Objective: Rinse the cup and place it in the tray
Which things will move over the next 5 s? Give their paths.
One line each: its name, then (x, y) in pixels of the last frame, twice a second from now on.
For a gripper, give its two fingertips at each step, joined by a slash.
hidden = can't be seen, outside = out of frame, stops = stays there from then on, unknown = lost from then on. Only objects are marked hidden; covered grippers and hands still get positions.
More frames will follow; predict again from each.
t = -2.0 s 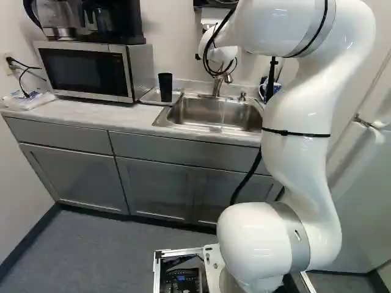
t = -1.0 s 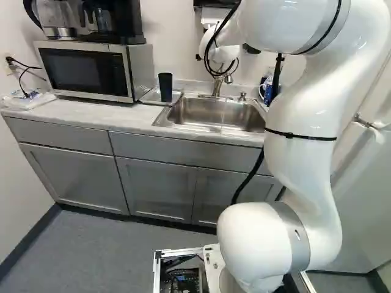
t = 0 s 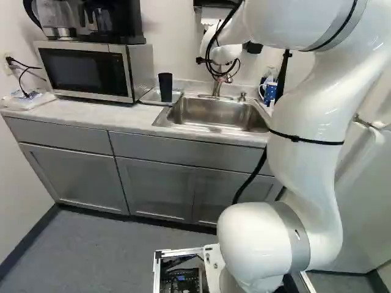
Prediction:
black two-finger gripper: (203, 62)/(229, 64) (203, 65)/(230, 67) (209, 67)/(235, 69) (214, 70)/(241, 73) (217, 75)/(244, 78) (218, 81)/(246, 84) (218, 87)/(247, 90) (219, 94)/(248, 97) (218, 99)/(247, 102) (218, 104)/(247, 107) (218, 107)/(247, 110)

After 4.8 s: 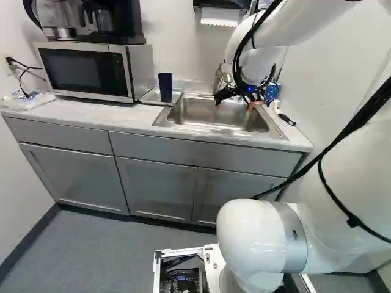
metal faucet handle: (219, 68) (219, 68) (219, 68) (219, 68) (219, 67) (215, 65) (206, 64) (198, 64) (190, 63) stops

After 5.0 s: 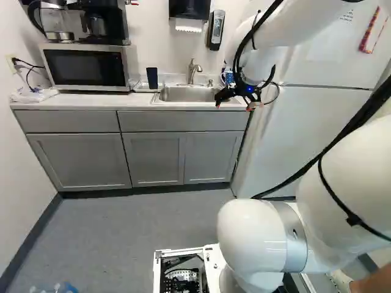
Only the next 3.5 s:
black two-finger gripper: (218, 108)/(247, 110) (217, 109)/(246, 112) (216, 111)/(245, 113) (215, 113)/(244, 115) (212, 116)/(240, 119) (209, 122)/(238, 125) (207, 126)/(236, 129) (206, 129)/(235, 132)

